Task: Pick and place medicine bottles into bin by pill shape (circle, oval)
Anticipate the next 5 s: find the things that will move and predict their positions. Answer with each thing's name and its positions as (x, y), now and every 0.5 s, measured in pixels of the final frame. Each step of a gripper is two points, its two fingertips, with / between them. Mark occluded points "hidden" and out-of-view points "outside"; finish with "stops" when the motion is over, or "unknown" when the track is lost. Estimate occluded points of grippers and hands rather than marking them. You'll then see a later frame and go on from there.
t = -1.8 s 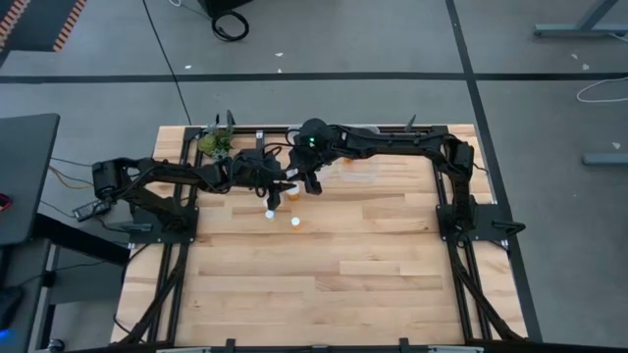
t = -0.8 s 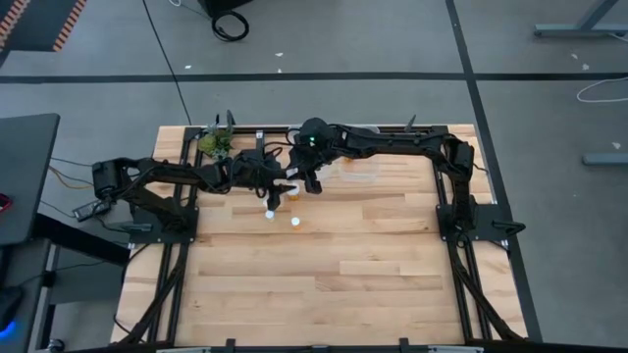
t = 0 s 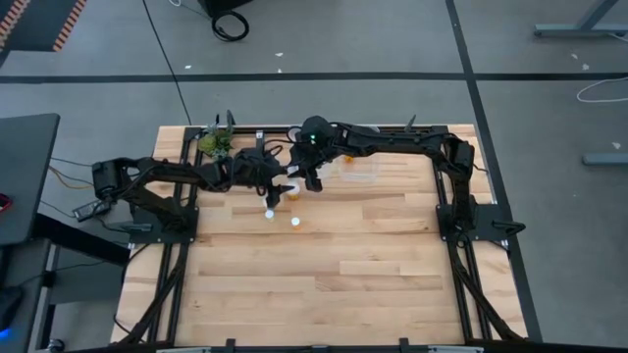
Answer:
small pale bottle with white cap: (292, 173) (294, 170) (294, 169) (295, 164) (298, 148) (302, 140) (304, 133) (308, 134) (314, 142) (316, 146) (318, 148)
robot's left gripper: (290, 173)/(293, 187) (289, 171)/(292, 184) (285, 168)/(288, 180) (285, 168)/(288, 180) (285, 169)/(289, 181) (287, 171)/(290, 183) (287, 167)/(290, 179) (287, 162)/(291, 174) stops
robot's right gripper: (288, 178)/(287, 170) (290, 174)/(289, 166) (290, 173)/(289, 165) (292, 167)/(291, 159) (294, 150)/(294, 143) (298, 142)/(298, 134) (299, 138)/(299, 131) (304, 140)/(304, 133) (312, 147)/(312, 140) (311, 149)/(311, 142) (314, 152)/(314, 146)

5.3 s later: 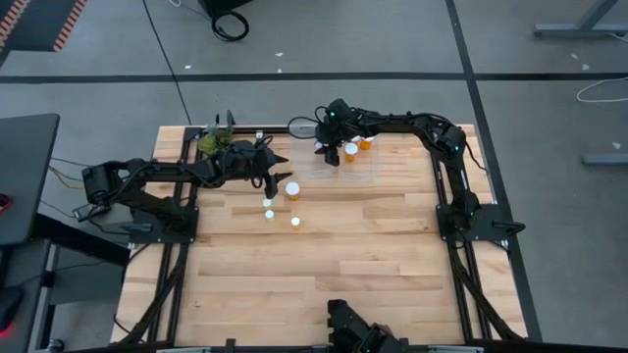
robot's left gripper: (287, 161)/(291, 173) (287, 161)/(291, 173) (287, 162)/(291, 174) (286, 162)/(291, 174) (287, 163)/(292, 174) (293, 185)/(295, 197) (292, 202)/(292, 214) (285, 195)/(287, 208) (280, 192)/(282, 205) stops
robot's right gripper: (315, 153)/(315, 146) (314, 152)/(315, 141) (312, 143)/(314, 133) (317, 128)/(319, 117) (332, 139)/(335, 126) (327, 179)/(327, 165) (324, 202)/(322, 187) (322, 207)/(321, 193) (299, 209)/(299, 196) (300, 208)/(303, 194) (297, 200)/(300, 187)

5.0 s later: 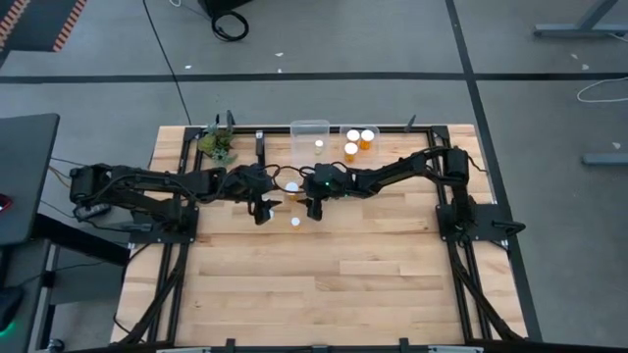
large amber bottle with white cap: (292, 191) (289, 192) (286, 193) (290, 196) (293, 196) (296, 195) (299, 194) (316, 180) (332, 165) (344, 156) (351, 153)
robot's left gripper: (278, 189)/(281, 201) (276, 189)/(279, 201) (271, 172)/(277, 183) (276, 180)/(281, 191) (281, 185)/(285, 196) (281, 185)/(286, 197) (281, 180)/(285, 190) stops
robot's right gripper: (297, 200)/(300, 187) (293, 208)/(295, 194) (295, 204)/(298, 191) (295, 205)/(298, 192) (291, 205)/(295, 190) (291, 203)/(295, 191) (298, 199)/(301, 188) (307, 187)/(310, 175) (323, 173)/(327, 161) (342, 159)/(348, 149) (348, 163)/(355, 153)

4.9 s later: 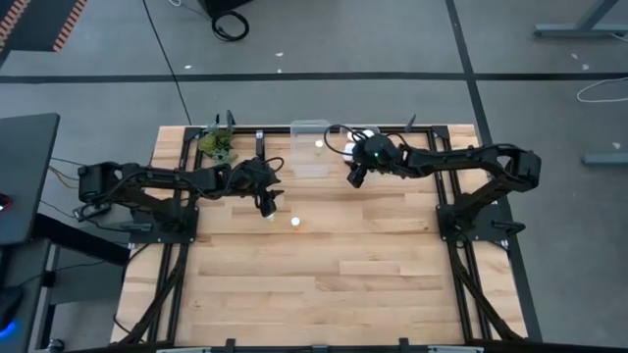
large amber bottle with white cap: (350, 153) (356, 151) (354, 153) (353, 156) (352, 159) (351, 163) (353, 163) (356, 164) (357, 164) hidden hidden
robot's left gripper: (279, 182)/(283, 191) (279, 182)/(283, 191) (280, 182)/(283, 191) (279, 182)/(282, 191) (279, 182)/(282, 192) (279, 182)/(282, 192) (279, 182)/(282, 192) (279, 183)/(282, 192) (279, 187)/(282, 196) (282, 197)/(283, 207) (286, 212)/(285, 222)
robot's right gripper: (346, 162)/(352, 153) (356, 157)/(364, 149) (355, 158)/(363, 151) (348, 161)/(356, 154) (347, 165)/(354, 156) (349, 168)/(356, 158) (349, 168)/(357, 158) (352, 163)/(360, 153) (350, 166)/(358, 155) (339, 172)/(346, 159) (336, 172)/(343, 159)

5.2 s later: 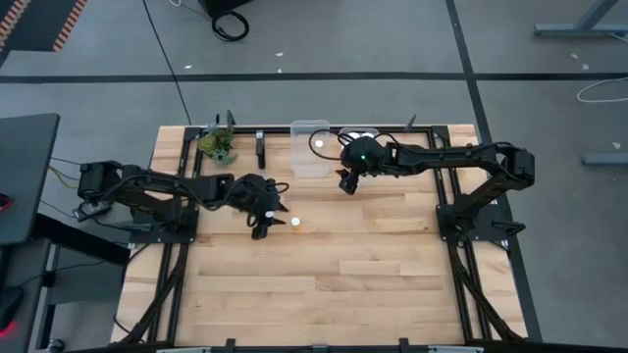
robot's left gripper: (286, 211)/(285, 222) (288, 209)/(287, 223) (295, 213)/(293, 226) (298, 215)/(296, 228) (298, 218)/(296, 231) (298, 216)/(296, 229) (299, 217)/(296, 230) stops

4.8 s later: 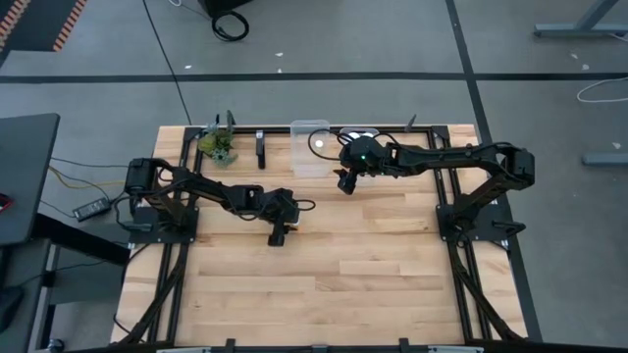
small amber bottle with white cap: (294, 225) (295, 222) (297, 217) (303, 197) (309, 177) (311, 161) (308, 152) (307, 145) (308, 139) (308, 141) (309, 144)
robot's left gripper: (298, 221)/(296, 229) (298, 221)/(297, 227) (302, 216)/(301, 223) (307, 200)/(307, 206) (314, 177)/(315, 183) (309, 153)/(311, 160) (308, 150)/(309, 155) (310, 143)/(312, 148) (306, 140)/(309, 145) (304, 143)/(307, 148) (301, 147)/(304, 152)

